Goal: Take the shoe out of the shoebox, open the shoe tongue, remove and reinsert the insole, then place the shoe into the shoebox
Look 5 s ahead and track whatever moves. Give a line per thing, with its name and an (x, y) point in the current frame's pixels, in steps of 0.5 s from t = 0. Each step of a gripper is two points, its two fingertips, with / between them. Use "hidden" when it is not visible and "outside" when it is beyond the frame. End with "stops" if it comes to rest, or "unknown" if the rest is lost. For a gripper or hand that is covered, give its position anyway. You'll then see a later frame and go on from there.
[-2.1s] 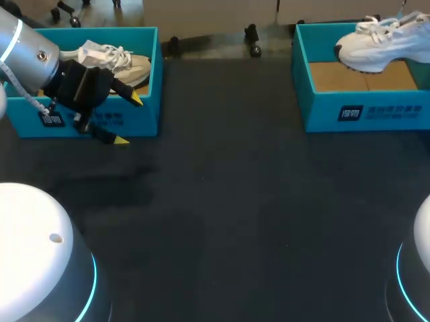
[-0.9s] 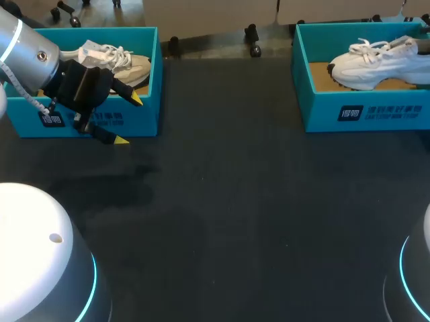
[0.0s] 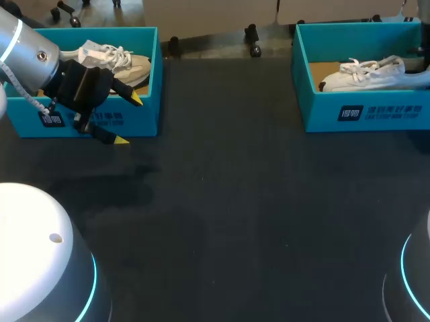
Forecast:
white sneaker: (378, 78) (377, 84) (376, 90) stops
robot's left gripper: (139, 107)/(127, 141) (139, 107)/(127, 141) (139, 107)/(127, 141) (139, 107)/(127, 141) (139, 107)/(127, 141) (139, 107)/(127, 141) (139, 107)/(127, 141) (135, 101)/(124, 135) (120, 79)/(119, 111) (114, 65)/(115, 95) (102, 49)/(89, 79)
robot's right gripper: outside (428, 90)/outside (428, 96)/outside (424, 93)/outside (424, 80)/outside (416, 67)/outside (396, 65)/(413, 64) (378, 73)/(395, 72) (368, 79)/(385, 78) (363, 82)/(380, 82) (364, 84)/(381, 84)

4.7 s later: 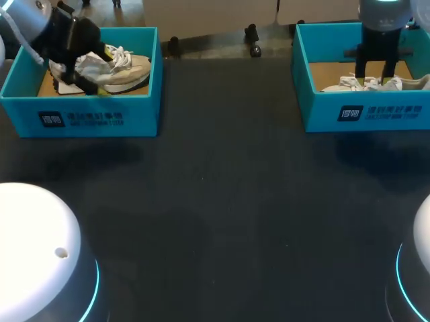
robot's left gripper: (110, 63)/(106, 93) (102, 45)/(83, 73) (98, 42)/(69, 62) (102, 47)/(71, 62) (102, 47)/(71, 62) (89, 43)/(58, 54) (67, 36)/(35, 37) (67, 35)/(36, 36) (67, 44)/(37, 45) (67, 54)/(38, 54) (65, 59)/(47, 59)
robot's right gripper: (363, 84)/(380, 84) (366, 85)/(382, 84) (369, 85)/(385, 85) (359, 93)/(392, 92) (354, 94)/(392, 92) stops

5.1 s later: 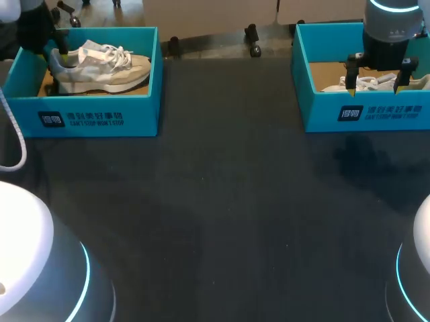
beige and white sneaker: (99, 69) (99, 69) (99, 69) (99, 68) (97, 60) (95, 45) (91, 22) (87, 12) (87, 13) (91, 19) (101, 34)
robot's left gripper: (64, 59)/(48, 59) (61, 61)/(42, 61) (64, 68)/(44, 68) (62, 74)/(48, 74) (57, 71)/(52, 70) (53, 50)/(48, 50) (49, 29)/(43, 29) (44, 21)/(38, 22) (43, 21)/(37, 21) (38, 23)/(31, 23) (44, 37)/(38, 37)

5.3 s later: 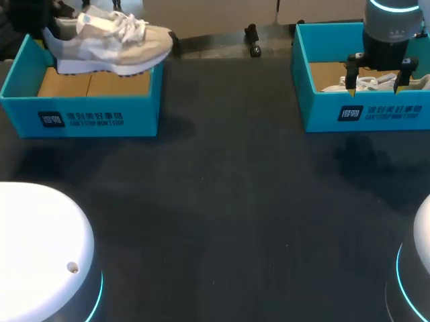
beige and white sneaker: (107, 43) (128, 64) (152, 81) (178, 106) (205, 127) (222, 152) (232, 175) (238, 185) (236, 191) stops
robot's left gripper: (54, 47)/(47, 47) (70, 64)/(63, 64) (91, 81)/(83, 81) (113, 106)/(105, 105) (136, 127)/(129, 127) (154, 154)/(146, 154) (167, 176)/(160, 176) (177, 185)/(171, 185) (177, 192)/(171, 192) (192, 191)/(161, 191) (192, 174)/(155, 179)

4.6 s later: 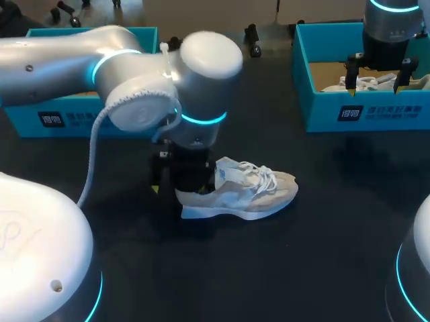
robot's left gripper: (193, 190)/(159, 190) (190, 170)/(152, 177) (165, 155)/(130, 172) (140, 137)/(107, 159) (139, 138)/(107, 161) (138, 142)/(111, 170) (143, 145)/(129, 172) (146, 149)/(140, 175) (146, 163)/(144, 188) (147, 168)/(145, 193) (149, 167)/(148, 194)

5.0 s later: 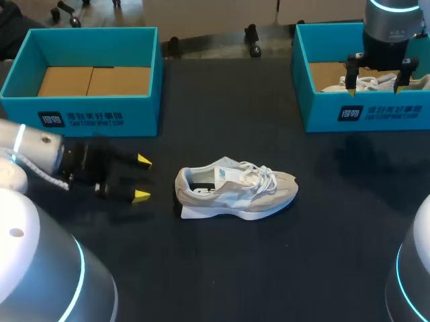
robot's left gripper: (149, 167)/(148, 194) (167, 177)/(166, 204) (180, 179)/(178, 206) (184, 179)/(183, 207) (187, 182)/(187, 210) (192, 182)/(192, 209) (197, 182)/(197, 209) stops
robot's right gripper: (354, 94)/(392, 92) (354, 94)/(392, 92) (354, 94)/(392, 92) (354, 94)/(392, 92) (354, 94)/(392, 92) (354, 94)/(392, 92) (354, 94)/(392, 92) (354, 94)/(392, 92) (354, 94)/(392, 92) (345, 88)/(382, 86) (313, 87)/(351, 86)

